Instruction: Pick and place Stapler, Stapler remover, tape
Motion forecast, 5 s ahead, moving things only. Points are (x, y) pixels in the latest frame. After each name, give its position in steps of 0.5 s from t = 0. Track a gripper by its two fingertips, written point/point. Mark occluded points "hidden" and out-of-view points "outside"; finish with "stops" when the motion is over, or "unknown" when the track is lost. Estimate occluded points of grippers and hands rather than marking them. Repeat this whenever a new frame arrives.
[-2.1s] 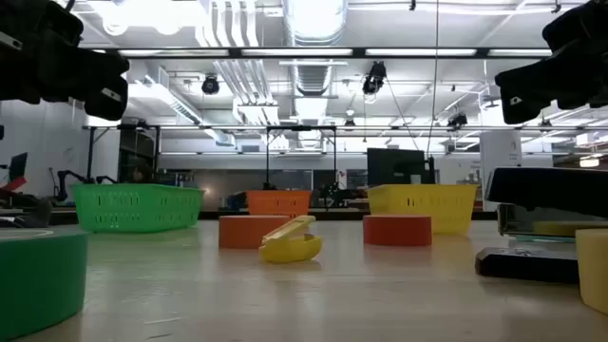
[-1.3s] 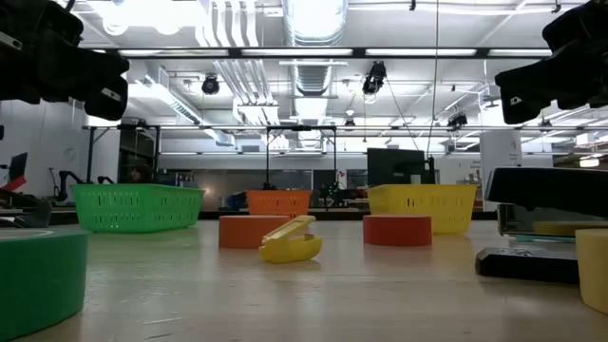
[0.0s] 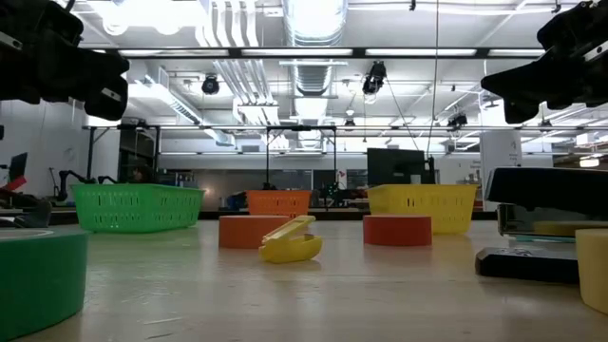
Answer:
small teal stapler: (543, 226) (543, 226) (543, 226) (543, 226) (543, 226) (543, 226) (543, 226) (513, 203) (476, 174) (438, 145) (422, 157)
robot's right gripper: (481, 85)/(481, 85) (486, 64)/(486, 64) (534, 117)/(532, 121) (545, 133)/(536, 158) (557, 152)/(550, 172) (555, 178)/(551, 191) (541, 203)/(537, 212) (527, 210)/(525, 213) (504, 169)/(504, 169) (435, 120)/(435, 120) (426, 162)/(426, 162)

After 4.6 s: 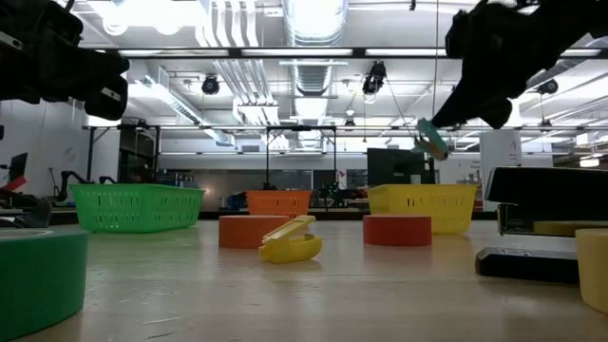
small teal stapler: (430, 140) (420, 161) (412, 181) (413, 195) (414, 205) (414, 205) (414, 205) (414, 205) hidden hidden (414, 205)
red tape roll: (397, 230) (397, 230) (397, 230) (397, 230) (397, 230) (397, 230) (397, 230) (397, 230) (390, 221) (372, 198) (352, 178)
robot's right gripper: (432, 128)/(432, 128) (422, 166)/(422, 166) (419, 173)/(419, 173) (418, 172)/(418, 172) (416, 171)/(418, 172) (384, 116)/(382, 125) (378, 163)/(372, 171) (394, 204)/(388, 206) (401, 237)/(395, 236) (396, 233)/(394, 233) (337, 162)/(335, 164)

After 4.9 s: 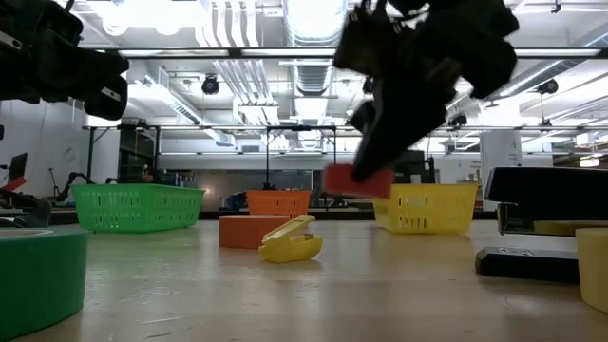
red tape roll: (357, 181) (331, 170) (305, 160) (278, 150) (278, 190) (278, 201) (278, 194) (278, 196) (278, 204) hidden hidden
robot's right gripper: (352, 178)/(349, 179) (287, 118)/(286, 119) (277, 120)/(278, 120) (268, 150)/(270, 150) (271, 186)/(273, 187) (273, 198)/(274, 199) (268, 187)/(270, 189) (266, 190)/(268, 192) (272, 198)/(275, 199) (265, 195)/(275, 200) (257, 180)/(265, 184)

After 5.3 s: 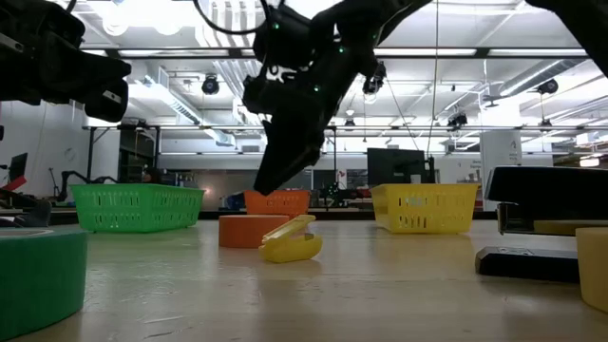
orange tape roll: (255, 232) (255, 232) (255, 232) (262, 202) (272, 129) (275, 168) (279, 192) hidden hidden hidden hidden
robot's right gripper: (256, 189)/(261, 192) (253, 201)/(258, 205) (255, 229)/(259, 230) (256, 199)/(257, 199) (272, 131)/(274, 133) (276, 170)/(277, 171) (282, 195)/(284, 196) (286, 197)/(289, 198) (286, 196)/(292, 198) (277, 181)/(282, 184) (245, 147)/(247, 150)

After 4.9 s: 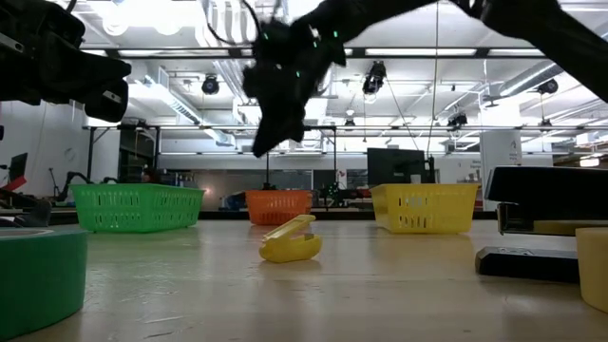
green tape roll: (34, 282) (34, 282) (34, 282) (34, 282) (34, 282) (34, 282) (35, 274) (49, 232) (130, 206) (211, 188) (255, 161)
robot's right gripper: (252, 152)/(254, 155) (214, 114)/(214, 114) (164, 97)/(164, 97) (58, 52)/(81, 82) (53, 102)/(102, 140) outside/(66, 215) outside/(54, 253) (68, 229)/(74, 229) (144, 208)/(146, 208) (220, 182)/(220, 181) (261, 159)/(261, 159)

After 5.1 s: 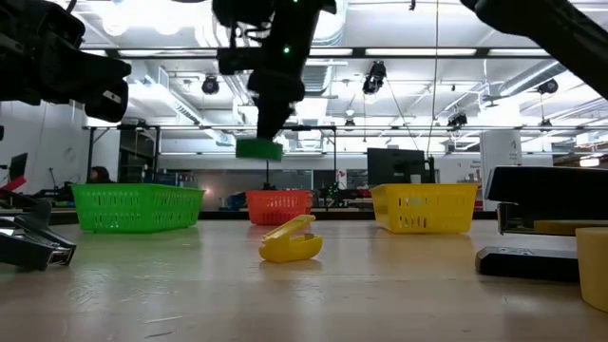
green tape roll: (259, 150) (285, 155) (275, 167) (281, 193) (281, 200) hidden hidden hidden hidden hidden hidden
robot's right gripper: (261, 148)/(261, 148) (286, 153)/(286, 153) (277, 166)/(278, 166) (287, 192)/(288, 191) (287, 201)/(288, 200) (278, 188)/(280, 185) (251, 131)/(257, 139) (246, 105)/(246, 120) (270, 88)/(259, 111) (322, 94)/(299, 121) (457, 153)/(402, 172)

